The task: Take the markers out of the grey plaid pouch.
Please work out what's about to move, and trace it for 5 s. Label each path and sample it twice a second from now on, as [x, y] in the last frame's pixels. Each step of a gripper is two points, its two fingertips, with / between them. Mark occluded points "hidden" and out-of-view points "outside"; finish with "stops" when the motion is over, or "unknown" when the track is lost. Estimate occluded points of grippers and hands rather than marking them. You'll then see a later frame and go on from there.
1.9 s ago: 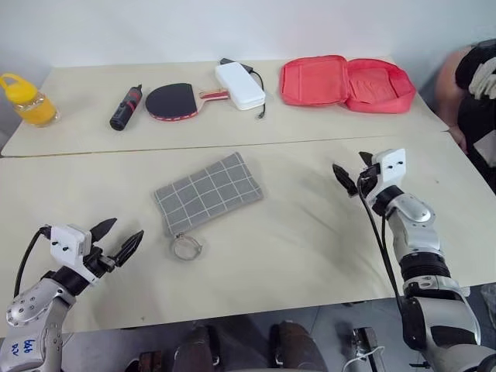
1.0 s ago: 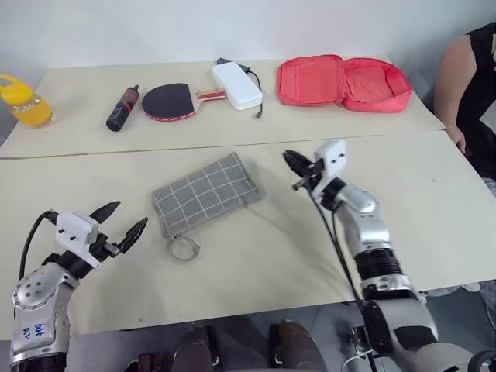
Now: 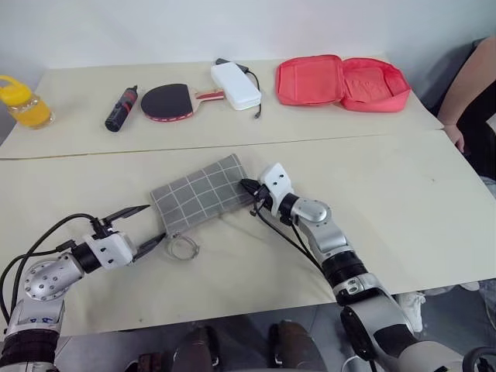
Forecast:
grey plaid pouch: [205, 195] [206, 192] [207, 188] [234, 184] [244, 184] [235, 189] [232, 191] [232, 189] [234, 184] [238, 184] [243, 185]
left gripper: [150, 205]/[167, 233] [161, 205]/[169, 222] [172, 205]/[172, 211] [201, 199]/[200, 203] [211, 201]/[210, 204] [201, 207]/[200, 210] [197, 207]/[195, 210] [196, 205]/[195, 209] [199, 198]/[197, 203] [203, 195]/[202, 201] [209, 194]/[208, 200]
right gripper: [239, 182]/[242, 179] [243, 182]/[247, 176] [247, 181]/[252, 173] [229, 227]/[237, 208] [224, 224]/[228, 217] [277, 201]/[281, 196] [292, 199]/[297, 193] [285, 206]/[289, 193] [251, 200]/[254, 197] [252, 195]/[255, 190] [249, 199]/[254, 182]

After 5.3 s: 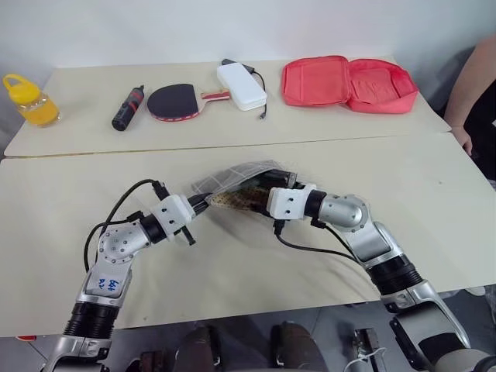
grey plaid pouch: [246, 186] [266, 190] [278, 196] [278, 194] [277, 190] [281, 192] [286, 205] [287, 212] [288, 214] [287, 215] [287, 209]
left gripper: [212, 193]/[212, 199] [224, 198]/[228, 204] [242, 207]/[246, 214] [242, 205]/[246, 212] [242, 201]/[246, 208] [246, 203]/[249, 208] [249, 213]/[252, 217] stops
right gripper: [247, 202]/[254, 177] [241, 196]/[250, 184] [257, 203]/[263, 191] [255, 201]/[262, 189] [256, 196]/[261, 183] [264, 197]/[266, 181] [271, 209]/[272, 195] [268, 217]/[268, 206] [266, 219]/[266, 208] [264, 219]/[265, 208] [277, 217]/[274, 205]

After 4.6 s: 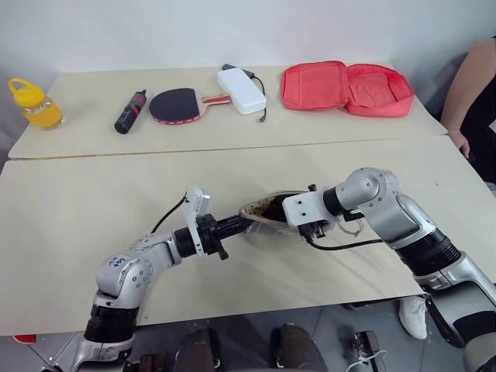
grey plaid pouch: [287, 215] [288, 208] [287, 203] [287, 206] [289, 208] [286, 204] [295, 203] [305, 210] [305, 214] stops
light green highlighter: hidden [287, 212] [272, 170] [336, 174] [339, 177] hidden hidden hidden hidden [345, 178] [342, 179]
black marker with red end: hidden hidden [291, 208] [283, 208] [284, 204] [283, 203] hidden hidden hidden hidden hidden
left gripper: [252, 217]/[254, 222] [250, 214]/[253, 218] [246, 212]/[250, 215] [245, 210]/[248, 214] [246, 212]/[249, 216] [244, 209]/[247, 213] [257, 212]/[260, 217] [267, 218]/[270, 222] stops
right gripper: [264, 219]/[265, 208] [280, 216]/[277, 204] [261, 172]/[265, 154] [325, 179]/[326, 166] [326, 188]/[331, 162] [301, 192]/[303, 181] [285, 203]/[287, 197] [287, 214]/[287, 204] [288, 216]/[288, 203] [286, 217]/[286, 203] [284, 220]/[285, 205]

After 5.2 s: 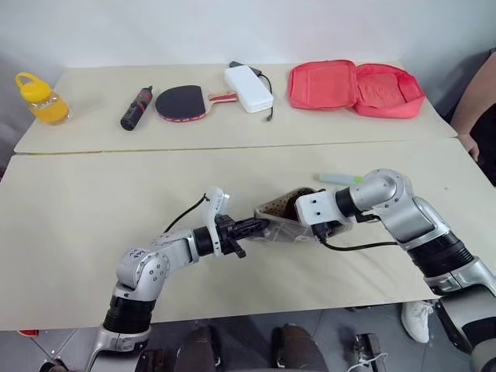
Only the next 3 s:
grey plaid pouch: [302, 216] [301, 217] [297, 210] [294, 203] [256, 190] [217, 176] [198, 171]
black marker with red end: hidden hidden hidden [266, 191] [282, 176] [304, 190] [311, 196]
left gripper: [267, 219]/[270, 223] [266, 220]/[269, 224] [265, 214]/[268, 218] [263, 208]/[267, 212] [227, 198]/[234, 208] [189, 192]/[201, 210] [168, 192]/[190, 213]
right gripper: [283, 222]/[284, 205] [281, 222]/[282, 205] [269, 208]/[270, 193] [257, 195]/[259, 181] [270, 183]/[275, 164] [294, 203]/[297, 177] [299, 212]/[305, 177]

